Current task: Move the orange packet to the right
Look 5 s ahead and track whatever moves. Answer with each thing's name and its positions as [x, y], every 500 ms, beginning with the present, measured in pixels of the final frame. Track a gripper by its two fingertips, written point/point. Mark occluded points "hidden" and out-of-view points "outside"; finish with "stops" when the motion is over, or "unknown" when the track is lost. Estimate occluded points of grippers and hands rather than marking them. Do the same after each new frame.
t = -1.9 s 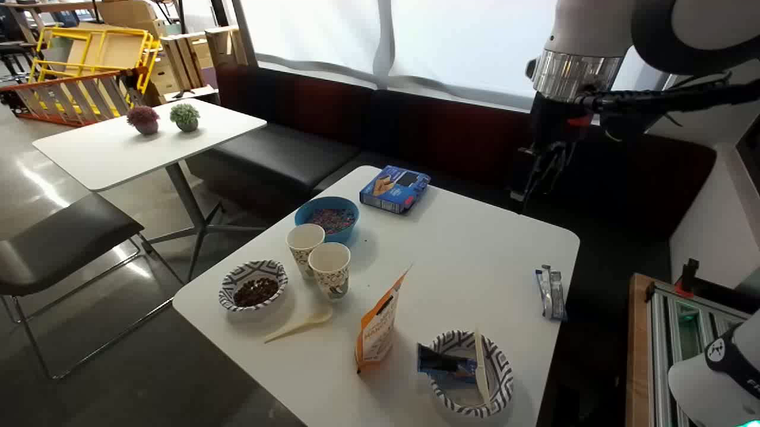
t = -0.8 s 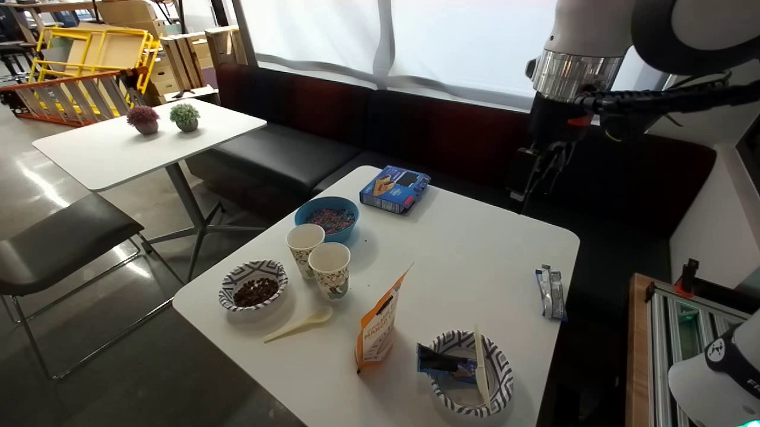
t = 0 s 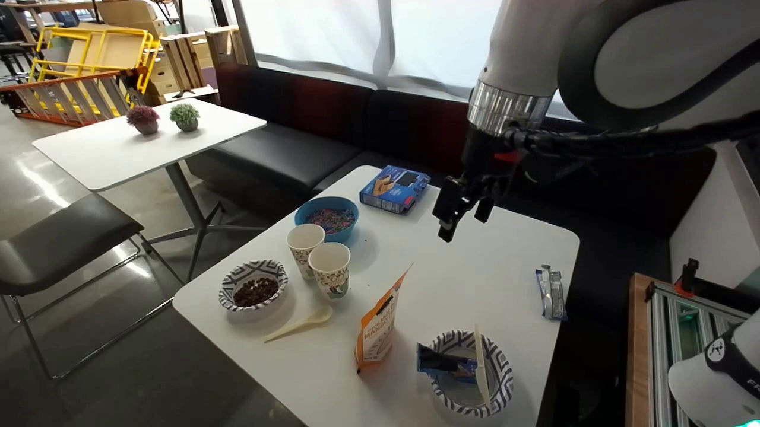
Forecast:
orange snack packet: [378, 327] [378, 327] [378, 327] [378, 327] [378, 327] [378, 327] [378, 327] [376, 326] [393, 323] [400, 257] [431, 193]
gripper: [480, 220]/[448, 238] [454, 231]/[410, 238] [453, 243]/[406, 249] [453, 242]/[405, 247] [453, 243]/[405, 246] [442, 255]/[392, 251] [421, 285]/[374, 278] [393, 292]/[375, 288] [389, 277]/[388, 277] [411, 212]/[410, 212] [450, 149]/[450, 149]

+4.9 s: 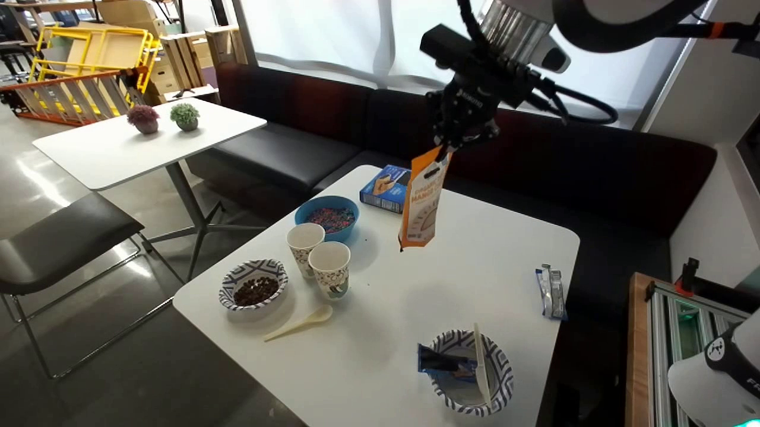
orange snack packet: [423, 198] [453, 178] [478, 161] [471, 155] [451, 148] [448, 150] [452, 158] [455, 168] [455, 173] [456, 176] [460, 177]
gripper: [438, 161]/[437, 161] [488, 128]/[488, 128] [493, 126]/[493, 126] [482, 121]/[482, 120] [462, 119]/[462, 118] [458, 126]/[458, 126] [461, 133]/[460, 133] [463, 145]/[463, 145] [462, 155]/[462, 155] [460, 156]/[454, 143] [496, 145]/[469, 126]

